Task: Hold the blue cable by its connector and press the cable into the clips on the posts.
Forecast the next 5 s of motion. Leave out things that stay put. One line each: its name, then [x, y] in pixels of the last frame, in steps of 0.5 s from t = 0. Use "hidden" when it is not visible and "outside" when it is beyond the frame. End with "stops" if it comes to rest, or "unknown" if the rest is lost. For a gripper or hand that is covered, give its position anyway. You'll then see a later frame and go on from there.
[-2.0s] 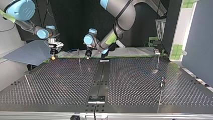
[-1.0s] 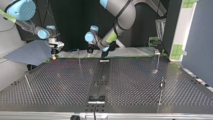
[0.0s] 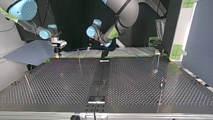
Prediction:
robot's left gripper: [89, 49] [88, 45] [85, 47] [83, 47] [80, 49] [82, 49] [82, 50] [82, 50] [83, 50] [78, 50] [80, 47]

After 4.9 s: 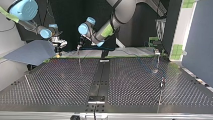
robot's left gripper: [79, 47] [80, 46] [80, 47] [81, 47] [81, 47] [81, 47] [87, 45] [87, 39] [83, 38] [82, 43] [84, 45]
robot's right gripper: [60, 55] [60, 55] [60, 55] [60, 55] [60, 55] [60, 55] [61, 54] [61, 50] [62, 48] stops

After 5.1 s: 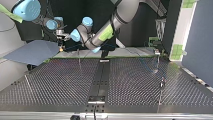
robot's left gripper: [84, 44] [86, 42] [85, 44] [89, 39] [88, 40] [88, 41] [89, 43] [89, 43] [89, 44] [91, 44] [92, 44]

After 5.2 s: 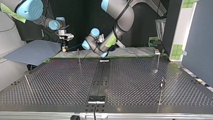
blue cable: [117, 48] [118, 45] [118, 45] [117, 44] [116, 44] [116, 45] [116, 47] [116, 49] [116, 51] [116, 52] [115, 54]
robot's left gripper: [91, 44] [91, 45] [90, 48] [86, 49] [88, 44] [87, 46] [84, 49] [84, 51] [85, 53] [86, 52] [87, 54]
robot's right gripper: [66, 50] [66, 50] [65, 50] [63, 51] [59, 52] [59, 52] stops

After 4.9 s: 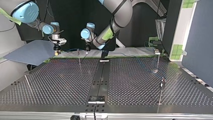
blue cable: [115, 53] [114, 57] [113, 60] [112, 60] [112, 57] [112, 54] [112, 52] stops
robot's left gripper: [87, 53] [88, 56] [89, 59] [89, 61] [89, 60] [88, 57] [85, 53] [82, 50] stops
robot's right gripper: [59, 54] [57, 57] [54, 61] [53, 63] [53, 62] [54, 62] stops

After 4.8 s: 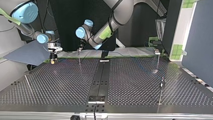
robot's left gripper: [81, 49] [81, 49] [78, 49] [77, 49] [79, 46] [81, 44] [82, 45] [85, 46] [89, 47] [95, 46] [100, 40]
robot's right gripper: [55, 62] [55, 62] [55, 62] [56, 62] [56, 62] [57, 62] [57, 62] [58, 62] stops

